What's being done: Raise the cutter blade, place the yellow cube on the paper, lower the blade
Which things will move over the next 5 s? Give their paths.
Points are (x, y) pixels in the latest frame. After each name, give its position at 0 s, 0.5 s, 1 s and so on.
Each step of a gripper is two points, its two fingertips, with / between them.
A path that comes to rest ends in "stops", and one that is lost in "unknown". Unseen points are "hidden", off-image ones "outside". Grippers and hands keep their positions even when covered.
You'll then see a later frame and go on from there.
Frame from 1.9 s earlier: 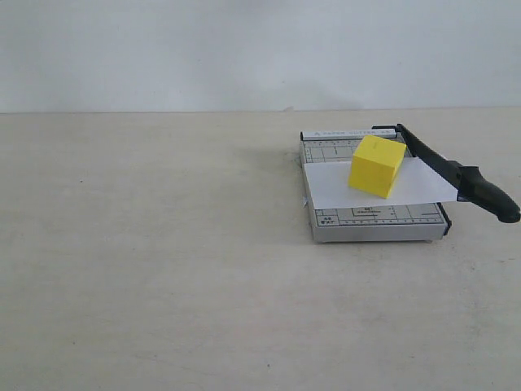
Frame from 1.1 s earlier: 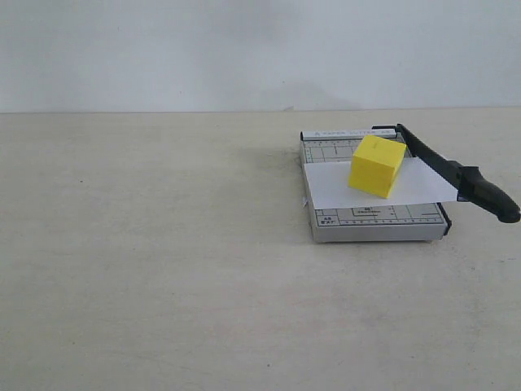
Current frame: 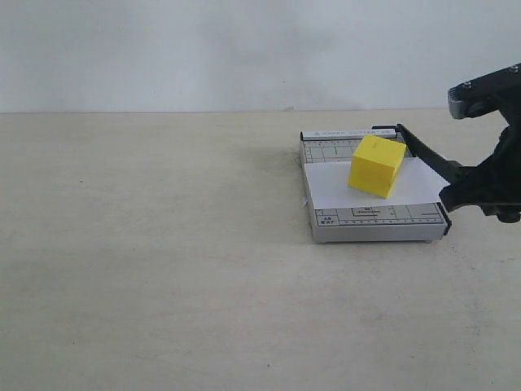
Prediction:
black paper cutter blade arm with handle: (462, 178) (460, 188) (457, 196) (455, 203) (453, 211) stops
robot's right gripper: (504, 193)/outside (503, 203)/outside (488, 235)/(509, 233) (481, 251)/(501, 249) (474, 251)/(493, 250) (468, 262)/(486, 261) (454, 238)/(496, 238) (511, 85)/outside outside outside outside

